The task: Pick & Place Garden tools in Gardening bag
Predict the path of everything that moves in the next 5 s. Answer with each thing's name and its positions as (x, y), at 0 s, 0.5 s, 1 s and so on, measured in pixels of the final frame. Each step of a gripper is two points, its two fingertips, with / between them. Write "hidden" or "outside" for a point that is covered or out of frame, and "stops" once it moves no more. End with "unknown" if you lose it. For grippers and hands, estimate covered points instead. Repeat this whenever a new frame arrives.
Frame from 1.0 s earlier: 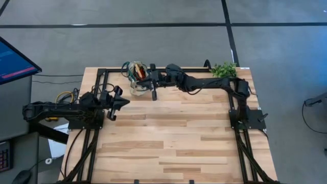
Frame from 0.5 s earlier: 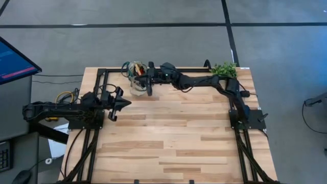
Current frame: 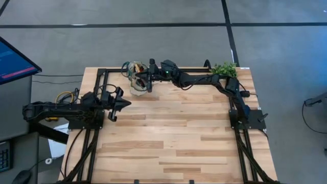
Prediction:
robot's left gripper: (131, 103)/(131, 103) (131, 103)/(131, 103) (131, 103)/(131, 103) (131, 103)/(131, 103) (134, 103)/(134, 103) (133, 103)/(133, 103) (125, 100)/(125, 100) (124, 96)/(124, 96) (126, 97)/(126, 97) (128, 98)/(128, 98) (129, 101)/(129, 101)
robot's right gripper: (136, 74)/(136, 74) (137, 82)/(137, 82) (136, 83)/(136, 83) (136, 86)/(137, 79) (144, 84)/(144, 84) (159, 87)/(159, 87) (174, 88)/(174, 88) (188, 87)/(188, 87) (191, 89)/(191, 89) (191, 89)/(191, 89) (196, 96)/(196, 96)

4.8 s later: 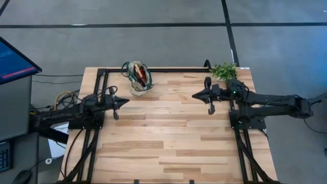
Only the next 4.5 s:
robot's right gripper: (192, 95)/(192, 95) (205, 90)/(205, 90) (211, 94)/(211, 94) (208, 99)/(208, 99) (205, 106)/(205, 106) stops

